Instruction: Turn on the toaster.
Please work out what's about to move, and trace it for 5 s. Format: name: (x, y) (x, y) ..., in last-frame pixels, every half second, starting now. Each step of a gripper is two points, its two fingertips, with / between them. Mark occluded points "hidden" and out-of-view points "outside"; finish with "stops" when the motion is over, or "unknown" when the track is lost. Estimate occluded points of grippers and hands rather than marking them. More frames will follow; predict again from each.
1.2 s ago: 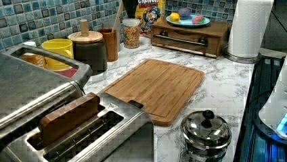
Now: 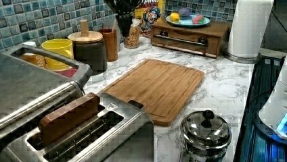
brown toy bread slice: (70, 124) (70, 124) (70, 124) (70, 124) (70, 124) (70, 124) (70, 124) (70, 124) (71, 126) (71, 129) (72, 134)
black robot gripper: (124, 37)/(127, 36) (115, 52)/(119, 51) (116, 67)/(120, 66) (124, 77)/(129, 75) (129, 86)/(134, 84) (128, 92)/(134, 91) (131, 96)/(136, 94) (136, 103)/(140, 101) (131, 108)/(136, 106) (129, 110)/(134, 109) (130, 116)/(134, 114)

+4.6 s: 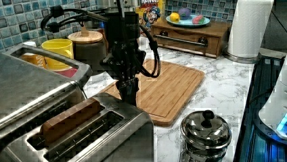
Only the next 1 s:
brown toy bread slice: (71, 129) (72, 136) (73, 141)
black robot gripper: (129, 111)/(134, 109) (130, 117)/(134, 116) (130, 123)/(135, 121)

